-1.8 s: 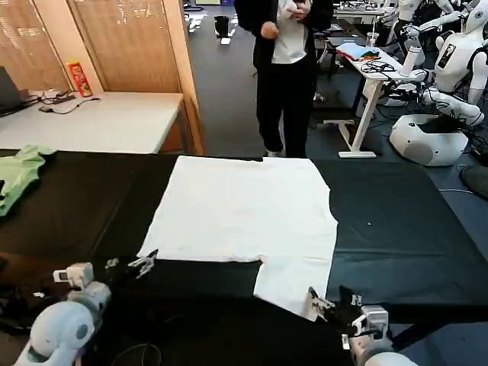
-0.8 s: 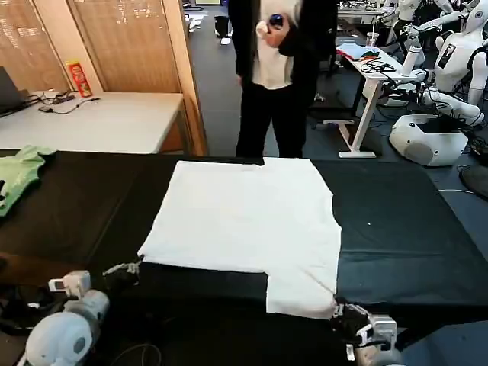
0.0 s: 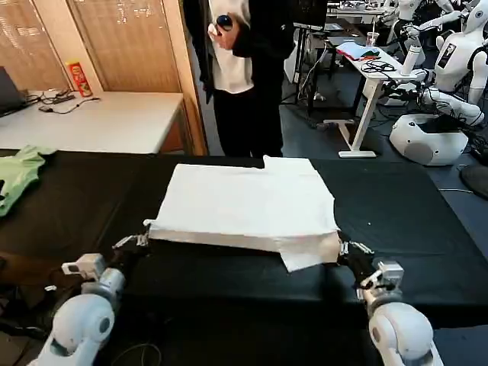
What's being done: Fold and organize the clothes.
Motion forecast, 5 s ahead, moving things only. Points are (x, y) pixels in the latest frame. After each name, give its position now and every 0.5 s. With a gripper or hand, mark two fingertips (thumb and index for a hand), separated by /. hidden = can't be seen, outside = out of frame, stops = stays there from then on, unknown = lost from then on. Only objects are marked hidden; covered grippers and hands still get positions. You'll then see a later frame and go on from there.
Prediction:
white T-shirt: (251, 207) (251, 205) (251, 203) (251, 203) (251, 203) (251, 203) (251, 203) (251, 208) (251, 224) (250, 230) (250, 231)
hand on the left: outside (207, 93)/(206, 96) (212, 94)/(211, 98) (227, 90)/(224, 93) (260, 89)/(255, 93) outside outside outside outside outside outside
hand on the right: (230, 14)/(217, 26) (236, 11)/(222, 21) (254, 7)/(241, 17) (269, 3)/(260, 11) outside (302, 87)/(299, 93) outside outside outside outside outside
robot's left gripper: (152, 223)/(152, 223) (161, 210)/(161, 210) (151, 207)/(175, 205) (147, 218)/(171, 215) (159, 223)/(159, 223) (141, 225)/(164, 222) (156, 226)/(156, 226) (151, 234)/(151, 234) (143, 252)/(143, 252) (120, 256)/(149, 258) (114, 207)/(140, 202)
robot's right gripper: (336, 222)/(336, 222) (330, 211)/(330, 211) (322, 217)/(345, 216) (324, 239)/(345, 235) (332, 244)/(335, 243) (334, 244)/(335, 243) (334, 244)/(335, 243) (343, 255)/(344, 255) (348, 279)/(349, 278) (332, 284)/(361, 278) (332, 209)/(358, 206)

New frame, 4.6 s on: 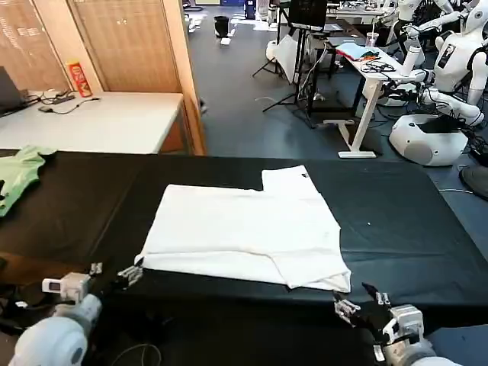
white T-shirt: (250, 231) (250, 231) (250, 231) (250, 231) (250, 231) (250, 231) (249, 230) (249, 231) (247, 235) (245, 239) (243, 244)
robot's left gripper: (119, 252)/(147, 254) (122, 200)/(147, 196) (153, 186)/(174, 184) (164, 184)/(184, 182) (167, 186)/(179, 185) (173, 185)/(176, 185) (169, 181)/(170, 181) (173, 187)/(173, 187) (173, 186)/(173, 186) (163, 184)/(164, 184) (148, 205)/(149, 206)
robot's right gripper: (331, 278)/(360, 272) (329, 199)/(354, 196) (316, 177)/(338, 176) (305, 178)/(326, 177) (304, 181)/(322, 180) (312, 182)/(314, 182) (312, 174)/(319, 173) (300, 181)/(317, 180) (309, 178)/(309, 178) (320, 175)/(320, 175) (328, 218)/(328, 218)

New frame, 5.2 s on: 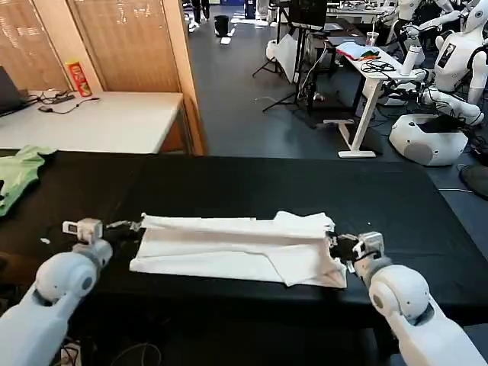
white T-shirt: (242, 249) (241, 251) (240, 252) (240, 252) (240, 252) (241, 251) (241, 250) (242, 249) (240, 249) (233, 249) (221, 247)
robot's left gripper: (146, 216)/(147, 216) (141, 235)/(142, 236) (127, 245)/(153, 248) (135, 218)/(159, 218) (148, 224)/(159, 222) (151, 221)/(151, 221) (137, 212)/(160, 211) (131, 225)/(154, 223) (143, 241)/(151, 240) (149, 240)/(149, 240) (107, 224)/(107, 224)
robot's right gripper: (327, 231)/(327, 231) (326, 244)/(326, 244) (321, 245)/(346, 237) (324, 216)/(349, 213) (311, 217)/(330, 215) (328, 215)/(328, 215) (318, 216)/(342, 215) (324, 217)/(350, 215) (326, 218)/(352, 216) stops

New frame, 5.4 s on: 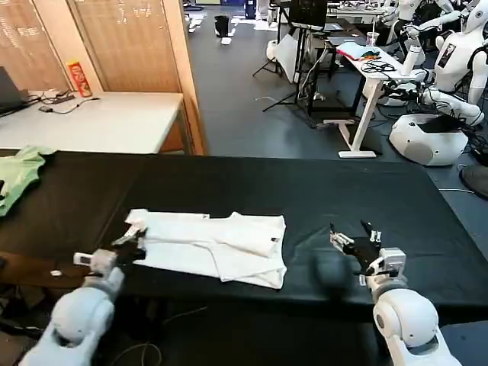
white T-shirt: (212, 246) (224, 247) (231, 247) (233, 248) (233, 248) (233, 248) (233, 248) (228, 247) (204, 242) (142, 226) (167, 229)
robot's left gripper: (145, 228)/(145, 228) (223, 233)/(223, 233) (257, 234)/(257, 234) (258, 237)/(281, 237) (227, 214)/(251, 216) (178, 217)/(203, 222) (177, 228)/(198, 226) (191, 234)/(200, 231) (183, 232)/(183, 232) (119, 206)/(119, 206) (160, 203)/(160, 203)
robot's right gripper: (333, 219)/(360, 217) (337, 224)/(364, 223) (336, 227)/(363, 225) (329, 228)/(355, 226) (291, 225)/(316, 219) (272, 235)/(295, 224) (284, 223)/(310, 219) (292, 222)/(318, 218) (292, 222)/(318, 218) (294, 222)/(321, 218) (298, 227)/(325, 223)

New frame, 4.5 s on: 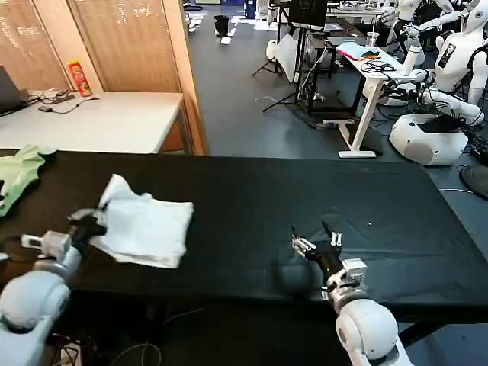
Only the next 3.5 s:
white T-shirt: (142, 226) (167, 229) (187, 232) (203, 234) (219, 236) (226, 236) stops
robot's left gripper: (119, 206)/(119, 206) (160, 203)/(160, 203) (219, 213)/(244, 219) (207, 211)/(232, 218) (193, 213)/(219, 220) (169, 220)/(196, 224) (153, 234)/(181, 237) (133, 267)/(163, 268)
robot's right gripper: (294, 222)/(321, 218) (298, 227)/(325, 223) (274, 245)/(299, 242) (255, 244)/(279, 241) (257, 241)/(258, 241) (275, 230)/(297, 226) (302, 228)/(330, 221) (331, 268)/(364, 265)

